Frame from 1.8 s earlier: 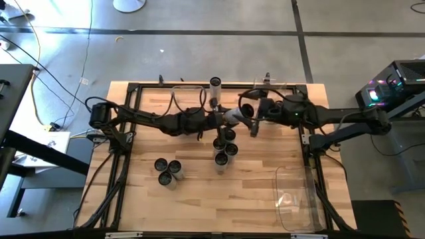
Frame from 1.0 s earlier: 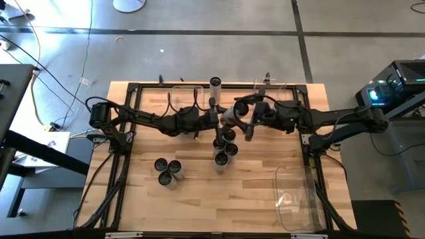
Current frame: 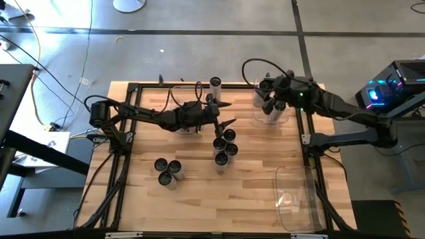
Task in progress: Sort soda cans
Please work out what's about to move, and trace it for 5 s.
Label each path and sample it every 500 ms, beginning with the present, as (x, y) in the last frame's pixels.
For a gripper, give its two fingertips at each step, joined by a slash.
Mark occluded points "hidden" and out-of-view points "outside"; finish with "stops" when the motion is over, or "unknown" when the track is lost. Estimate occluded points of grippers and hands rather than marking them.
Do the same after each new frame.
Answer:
silver can with black top: (262, 94) (263, 101) (263, 107) (263, 111) stops
robot's left gripper: (231, 105)/(236, 119) (222, 102)/(227, 117) stops
robot's right gripper: (256, 90)/(263, 81) (256, 98)/(262, 90) (257, 105)/(263, 97) (256, 107)/(263, 99) (255, 109)/(262, 101) (254, 109)/(261, 102) (256, 111)/(263, 103) (256, 111)/(264, 102) (276, 103)/(286, 97) (276, 111)/(286, 104) (276, 111)/(286, 104)

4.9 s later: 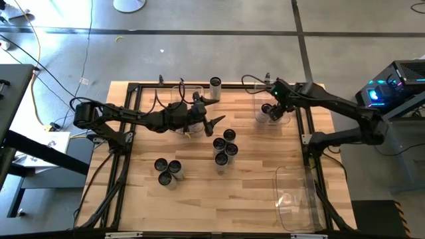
silver can with black top: (277, 113) (277, 113) (277, 113) (277, 113) (277, 113) (277, 113) (277, 113) (277, 113) (277, 112) (282, 105) (283, 96)
robot's right gripper: (276, 111)/(286, 104) (276, 112)/(284, 106) (275, 114)/(284, 107) (276, 112)/(286, 105) (278, 112)/(288, 105) (279, 110)/(289, 103) (277, 112)/(286, 105) (275, 114)/(285, 107) (276, 115)/(284, 109) (285, 105)/(293, 98) (287, 100)/(295, 92)

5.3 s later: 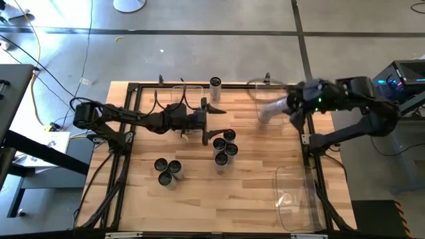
silver can with black top: (276, 108) (250, 133) (239, 129) (236, 123) (230, 123) (227, 121) (230, 117) (239, 111) (240, 110) hidden hidden
robot's left gripper: (227, 112)/(228, 129) (230, 112)/(226, 128) (233, 113)/(225, 129) (237, 116)/(230, 131) (235, 119)/(229, 134) (233, 122)/(228, 133) (235, 108)/(233, 120) (236, 103)/(236, 115) (236, 103)/(236, 116) (225, 83)/(229, 99) (223, 84)/(227, 101)
robot's right gripper: (282, 112)/(288, 102) (260, 137)/(260, 124) (249, 135)/(248, 121) (247, 130)/(246, 116) (240, 128)/(239, 115) (237, 128)/(236, 114) (240, 119)/(244, 103) (241, 115)/(246, 99) (241, 115)/(245, 103) (260, 95)/(267, 84) (285, 96)/(291, 87)

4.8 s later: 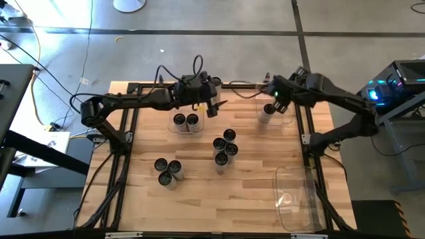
silver can with black top: (215, 90) (215, 90) (215, 90) (215, 90) (215, 90) (215, 90) (215, 90) (215, 90) (215, 90) (215, 90) (231, 103)
robot's left gripper: (223, 84)/(227, 100) (219, 84)/(224, 102) (202, 82)/(209, 100) (203, 83)/(210, 101) (203, 83)/(210, 101) (203, 83)/(210, 101) (203, 86)/(210, 102) (211, 74)/(218, 87) (212, 74)/(219, 87) (215, 80)/(220, 89) (228, 82)/(230, 92)
robot's right gripper: (282, 92)/(289, 83) (285, 101)/(291, 92) (282, 116)/(287, 107) (280, 117)/(285, 108) (280, 120)/(284, 111) (280, 122)/(286, 111) (284, 104)/(293, 91) (271, 91)/(282, 78) (261, 111)/(269, 97) (257, 115)/(263, 100) (262, 123)/(265, 106)

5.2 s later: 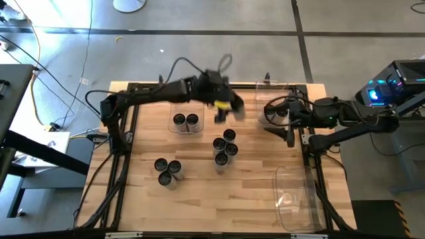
silver can with black top: (238, 109) (245, 123) (253, 137) hidden (242, 161) (242, 165) (242, 163) (243, 165) (242, 168) (244, 163) (247, 155)
robot's left gripper: (239, 98)/(239, 110) (261, 127)/(259, 140) (261, 133)/(261, 145) (260, 134)/(260, 148) (260, 135)/(260, 149) (259, 131)/(258, 146) (219, 106)/(221, 122) (182, 98)/(190, 111) (182, 99)/(190, 111) (185, 101)/(192, 114) (216, 121)/(216, 137)
robot's right gripper: (264, 129)/(266, 111) (271, 134)/(274, 117) (274, 136)/(280, 122) (271, 155)/(278, 140) (268, 164)/(275, 150) (267, 168)/(271, 152) (253, 168)/(249, 152) (251, 168)/(244, 154) (250, 168)/(241, 157) (258, 166)/(254, 157) (256, 163)/(252, 153)

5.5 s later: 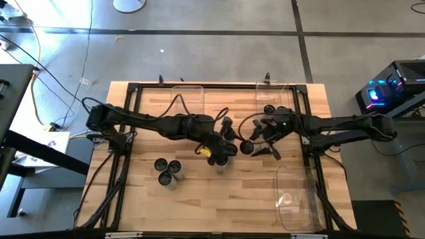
silver can with black top: (250, 147) (248, 146) (248, 146) (247, 138) (250, 130) (257, 125) (263, 121) (257, 122) (252, 123) (252, 119) (252, 116)
robot's left gripper: (243, 140)/(237, 153) (250, 139)/(243, 155) (252, 143)/(246, 157) (250, 139)/(247, 151) (247, 120)/(249, 132) (248, 116)/(250, 128) (244, 112)/(245, 129) (251, 114)/(250, 132) (251, 121)/(250, 137) (250, 120)/(250, 132) (246, 111)/(249, 123)
robot's right gripper: (251, 155)/(245, 145) (248, 154)/(242, 144) (248, 154)/(243, 145) (247, 149)/(243, 136) (247, 133)/(249, 119) (241, 130)/(244, 119) (254, 123)/(257, 113) (253, 127)/(255, 114) (245, 129)/(247, 116) (244, 126)/(248, 110) (250, 118)/(257, 104)

